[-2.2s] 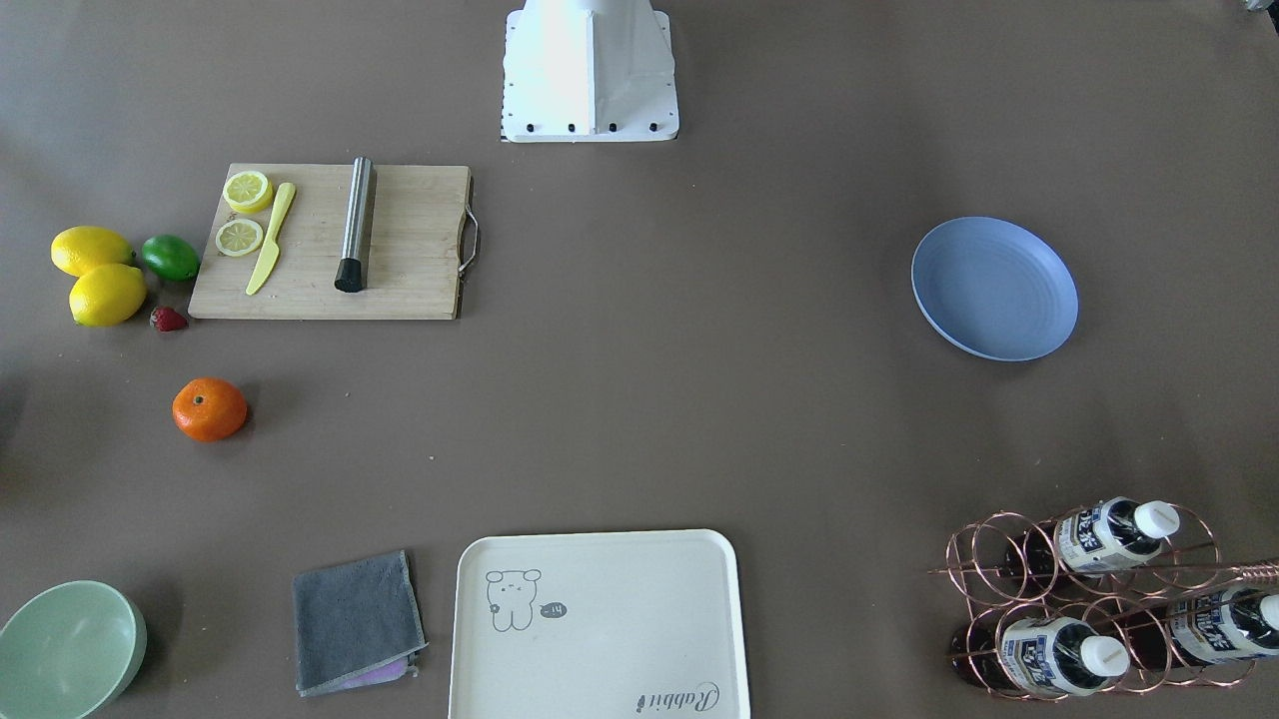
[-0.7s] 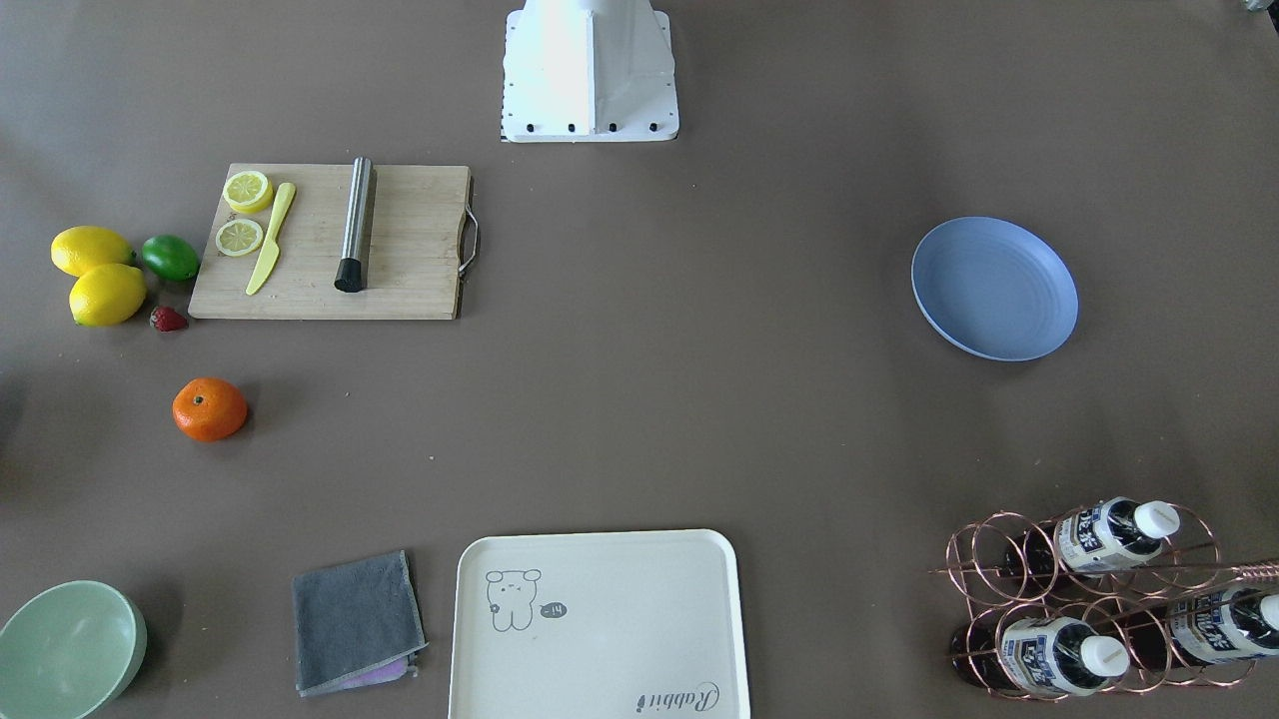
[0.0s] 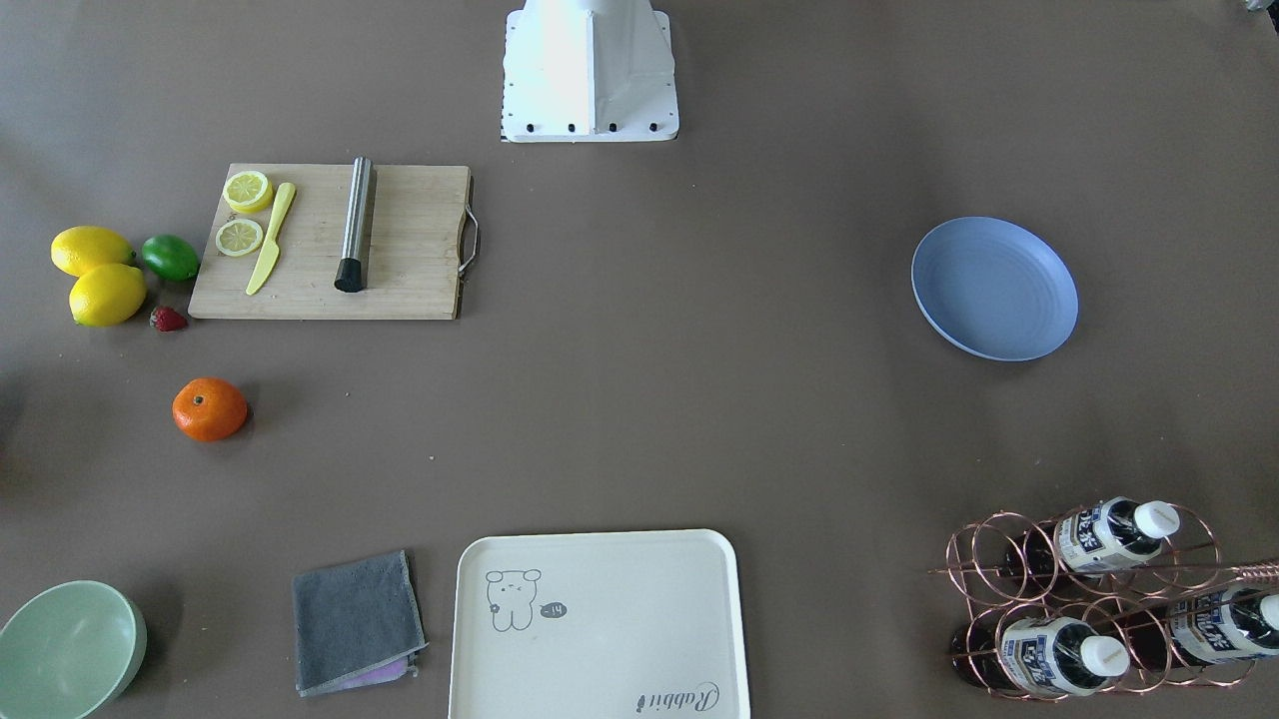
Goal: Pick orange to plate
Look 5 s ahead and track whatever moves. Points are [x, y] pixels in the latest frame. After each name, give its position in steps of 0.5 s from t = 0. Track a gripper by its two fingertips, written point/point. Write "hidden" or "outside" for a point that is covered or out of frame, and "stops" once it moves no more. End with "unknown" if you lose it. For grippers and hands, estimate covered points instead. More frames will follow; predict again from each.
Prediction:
blue plate: [993, 288] [993, 288] [993, 288] [993, 288] [993, 288] [992, 288] [989, 288] [944, 300] [894, 315] [736, 344] [635, 358]
robot's left gripper: outside outside outside [1264, 281]/[1196, 256] [1142, 306]/[1084, 289] [1095, 309]/[1043, 293] [1065, 306]/[1055, 303] [1051, 291]/[1048, 290] [983, 327]/[981, 327] [805, 375]/[802, 375] [692, 357]/[690, 356]
robot's right gripper: outside outside outside outside [24, 338]/outside stops

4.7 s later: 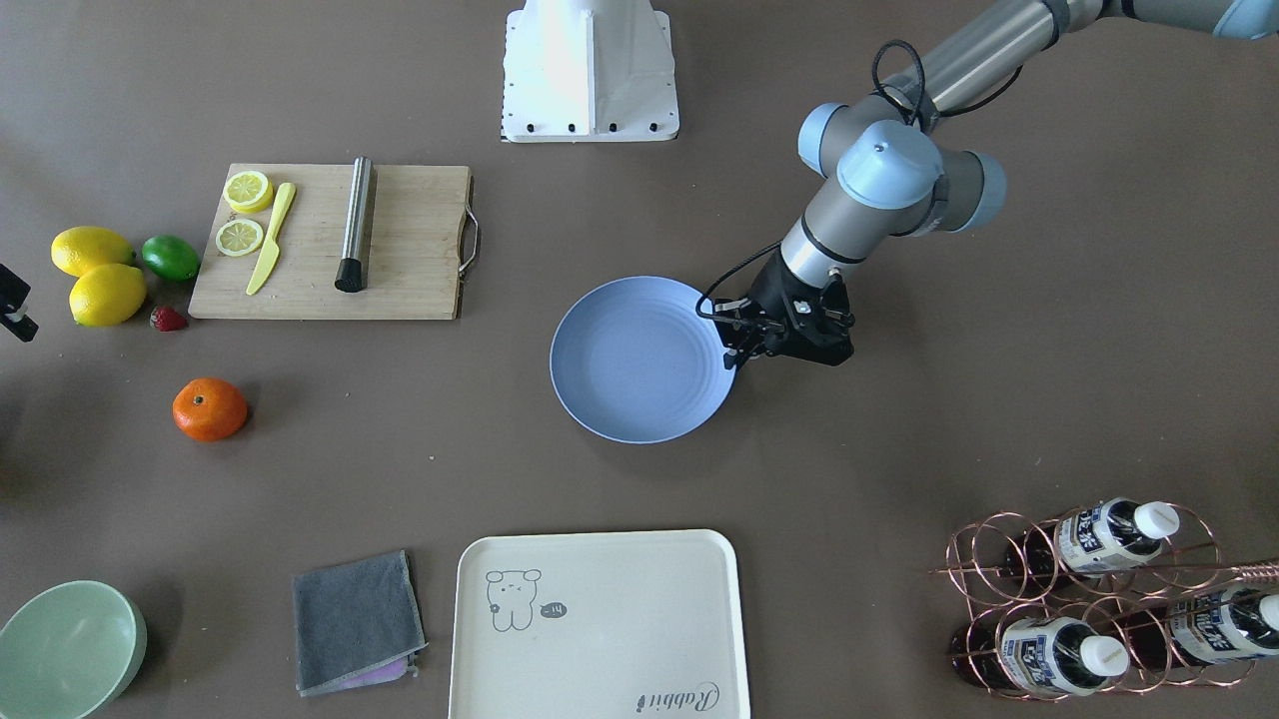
blue plate: [642, 359] [629, 358] [617, 356] [604, 354] stops
orange: [210, 409] [210, 409] [210, 409] [210, 409] [210, 409] [210, 409] [210, 409] [210, 409] [210, 409] [260, 401] [335, 388]
robot's left gripper: [731, 368]/[728, 368] [689, 358]/[687, 357] [780, 369]/[732, 360] [1034, 345]/[967, 324] outside/[1230, 287] outside outside stops
robot's right gripper: [31, 337]/outside [32, 338]/outside [51, 349]/outside [136, 380]/[52, 391] [214, 395]/[127, 403] [235, 411]/[149, 418] [226, 408]/[142, 416] [244, 403]/[163, 410] [251, 411]/[173, 418] [256, 410]/[186, 417] [291, 400]/[229, 405]

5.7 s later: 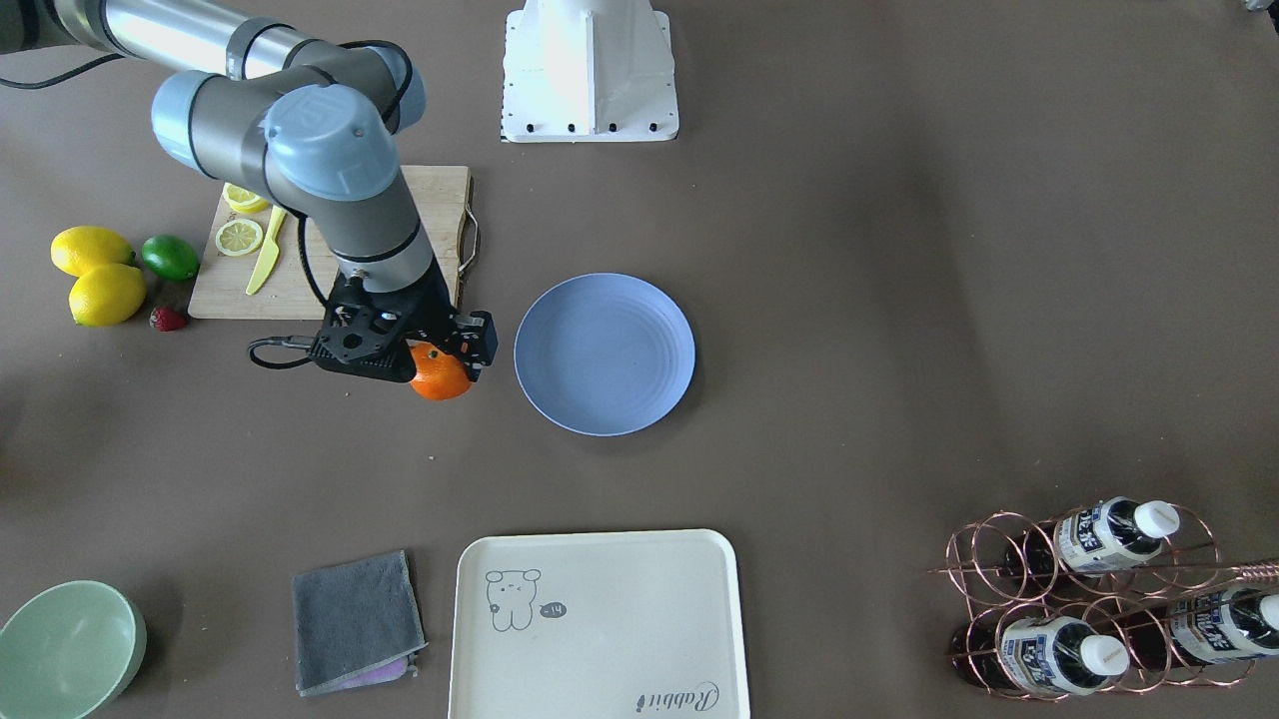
orange: [440, 369] [532, 357] [619, 346] [617, 350] stops
robot's right gripper: [519, 367]/[460, 356] [642, 348]/[587, 336] [648, 355]/[594, 345] [643, 358]/[588, 350] [640, 364]/[570, 353] [558, 398]/[476, 391] [308, 411]/[209, 416] [27, 363]/outside outside outside outside

